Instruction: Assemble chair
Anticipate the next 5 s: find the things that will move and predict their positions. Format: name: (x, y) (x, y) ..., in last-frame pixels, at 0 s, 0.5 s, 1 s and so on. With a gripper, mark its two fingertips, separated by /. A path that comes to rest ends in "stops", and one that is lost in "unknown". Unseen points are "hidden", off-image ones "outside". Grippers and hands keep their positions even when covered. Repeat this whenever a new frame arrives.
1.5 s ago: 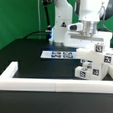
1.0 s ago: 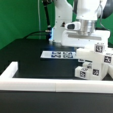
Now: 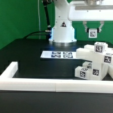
white cube chair nut: (93, 33) (98, 33) (104, 34) (105, 35) (106, 37) (106, 39) (106, 41) (106, 42) stops
gripper: (89, 32)/(97, 32) (90, 34)/(97, 34) (101, 33)/(109, 33) (100, 34)/(109, 34) (102, 37)/(110, 37) (101, 39)/(110, 39) (102, 39)/(110, 40) (101, 41)/(110, 41) stops

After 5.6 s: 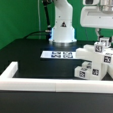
white cube chair nut: (105, 42) (106, 42) (107, 42) stops
gripper: (102, 41)/(110, 42) (104, 41)/(111, 42) (104, 40)/(112, 42) (100, 41)/outside (98, 42)/outside (98, 42)/outside (103, 42)/(111, 42) (103, 42)/(111, 42) (103, 42)/(112, 43) stops

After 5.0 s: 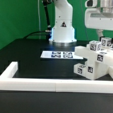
gripper: (104, 42)/(112, 43) (99, 42)/outside (98, 42)/outside (98, 43)/outside (103, 43)/(110, 42) (102, 43)/(110, 42) (103, 42)/(111, 43) (103, 42)/(111, 43) (104, 42)/(111, 43) (100, 42)/outside (98, 42)/outside

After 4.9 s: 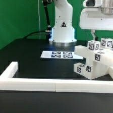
gripper: (98, 42)/outside (98, 43)/outside (98, 43)/outside (102, 43)/(110, 43) (102, 43)/(110, 43) (102, 43)/(110, 43) (103, 42)/(111, 43) (100, 42)/outside (98, 42)/outside (98, 43)/outside (99, 43)/outside

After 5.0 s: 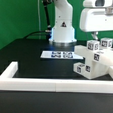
gripper: (99, 43)/outside (103, 43)/(109, 42) (102, 43)/(109, 43) (102, 43)/(110, 43) (102, 43)/(110, 43) (101, 42)/outside (98, 42)/outside (98, 43)/outside (99, 43)/outside (99, 44)/(112, 42) (102, 43)/(109, 42)

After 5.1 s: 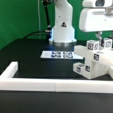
gripper: (102, 43)/(109, 43) (102, 43)/(110, 43) (102, 42)/(110, 43) (103, 42)/(110, 43) (97, 42)/outside (97, 43)/outside (98, 43)/outside (99, 44)/(112, 42) (102, 43)/(108, 42) (102, 43)/(109, 43) (102, 43)/(110, 43)

